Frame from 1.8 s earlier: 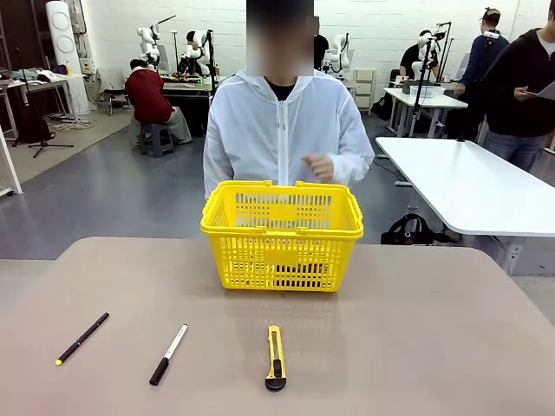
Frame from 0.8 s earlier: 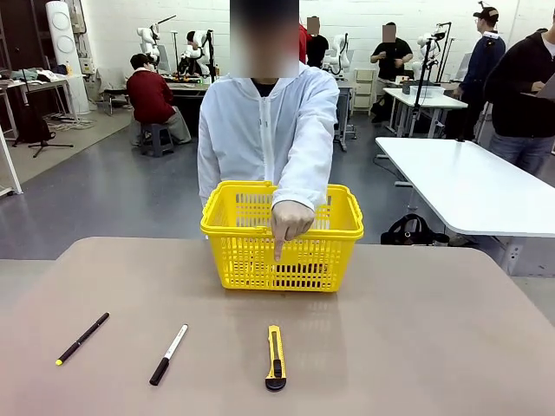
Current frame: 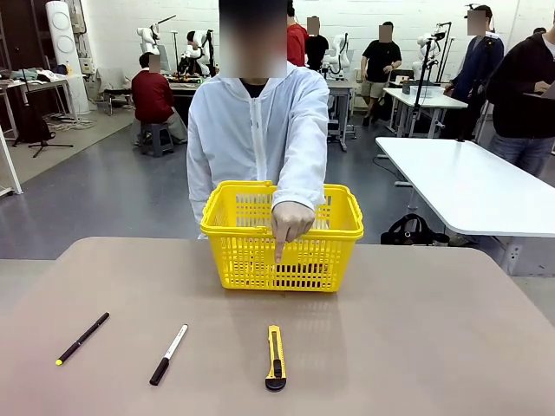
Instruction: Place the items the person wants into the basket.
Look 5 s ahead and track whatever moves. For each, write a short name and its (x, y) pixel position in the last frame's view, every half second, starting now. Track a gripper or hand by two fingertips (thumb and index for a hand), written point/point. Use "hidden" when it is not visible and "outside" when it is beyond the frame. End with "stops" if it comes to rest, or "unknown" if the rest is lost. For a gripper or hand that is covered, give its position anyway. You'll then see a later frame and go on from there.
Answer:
human hand: (284, 238)/(277, 263) (285, 236)/(279, 260) (289, 234)/(283, 257) (291, 231)/(283, 254) (292, 229)/(283, 252) (326, 166)/(319, 170) outside outside outside outside outside
robot's left gripper: outside (170, 200)/(135, 192) (258, 264)/(212, 249) (294, 269)/(247, 260) (299, 280)/(254, 273) (299, 281)/(253, 274) (310, 309)/(263, 308) (306, 341)/(260, 340) (310, 349)/(265, 348) (300, 361)/(267, 360) (290, 362)/(279, 362)

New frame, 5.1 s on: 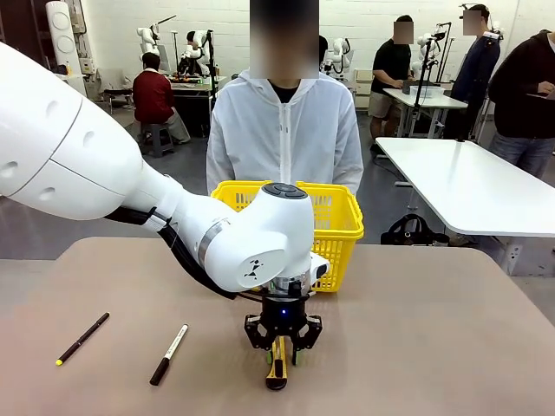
yellow and black utility knife: (277, 358) (279, 357) (276, 316) (266, 232) (256, 203) (251, 214) (251, 215) (251, 216) (252, 213) (259, 214) (267, 241)
robot's left gripper: (286, 362)/(282, 362) (291, 360)/(278, 360) (294, 332)/(280, 331) (276, 221)/(262, 219) (266, 205)/(258, 202) (256, 219)/(250, 216) (257, 219)/(251, 216) (256, 221)/(250, 217) (254, 218)/(250, 213) (261, 218)/(258, 214) (272, 230)/(267, 220)

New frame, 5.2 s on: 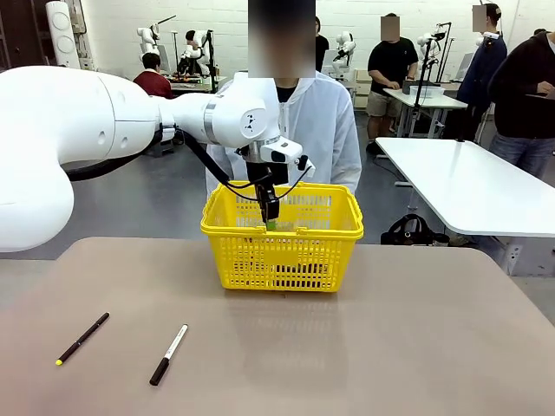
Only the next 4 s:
robot's left gripper: (273, 230)/(267, 219) (274, 229)/(267, 215) (274, 225)/(265, 208) (267, 195)/(256, 179) (168, 195)/(157, 176) (71, 186)/(62, 165) (57, 168)/(44, 153) (45, 154)/(34, 147) (46, 152)/(36, 146)

